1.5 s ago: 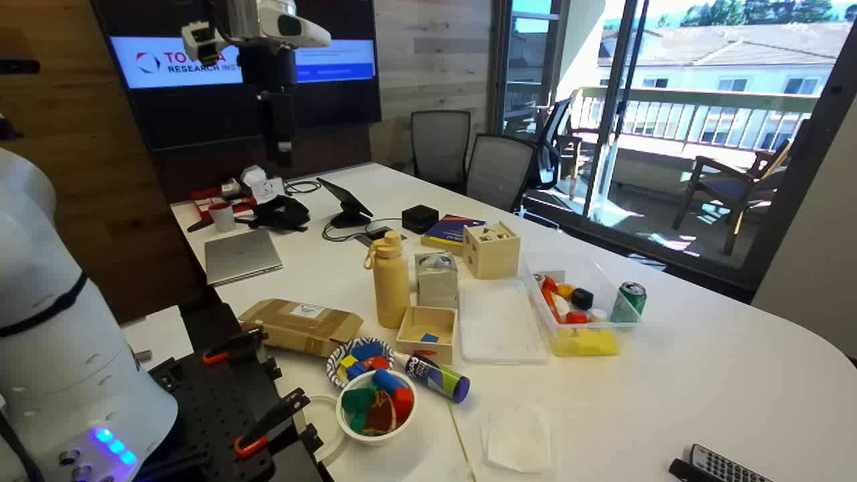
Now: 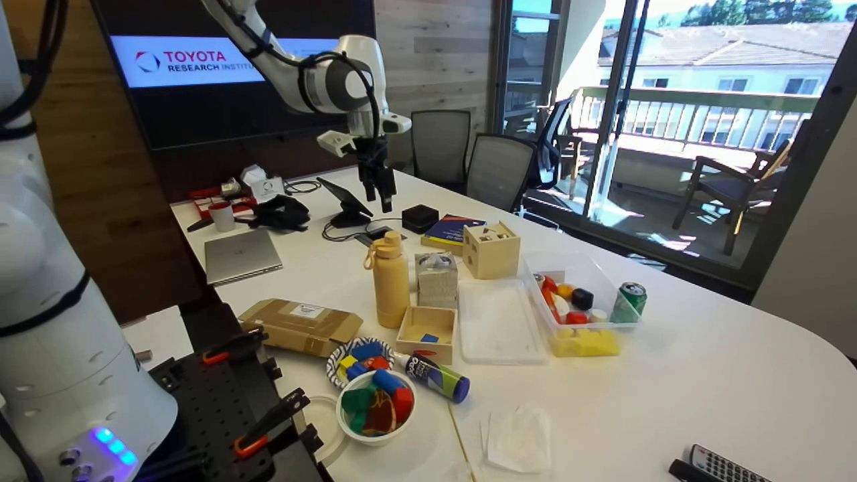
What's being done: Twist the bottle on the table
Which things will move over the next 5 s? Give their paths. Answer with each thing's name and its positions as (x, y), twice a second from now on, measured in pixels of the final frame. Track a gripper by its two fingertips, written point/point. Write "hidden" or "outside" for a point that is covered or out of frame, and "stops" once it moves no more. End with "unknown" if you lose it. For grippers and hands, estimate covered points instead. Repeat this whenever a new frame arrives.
gripper: (387, 210)/(372, 200) (393, 228)/(381, 215) (391, 239)/(381, 226) (397, 238)/(392, 231) (396, 237)/(391, 230) (392, 236)/(390, 230) (391, 237)/(391, 230) (385, 237)/(390, 230) (380, 235)/(387, 229) stops

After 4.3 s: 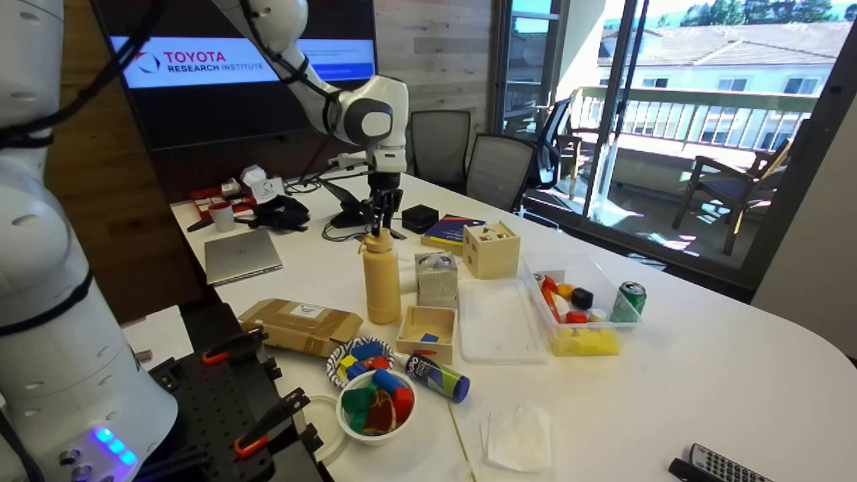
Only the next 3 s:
gripper: (377, 235)/(387, 229) (374, 234)/(386, 230) (366, 246)/(383, 241) (358, 253)/(386, 245) (357, 251)/(386, 242) (354, 228)/(382, 215) (346, 212)/(364, 199)

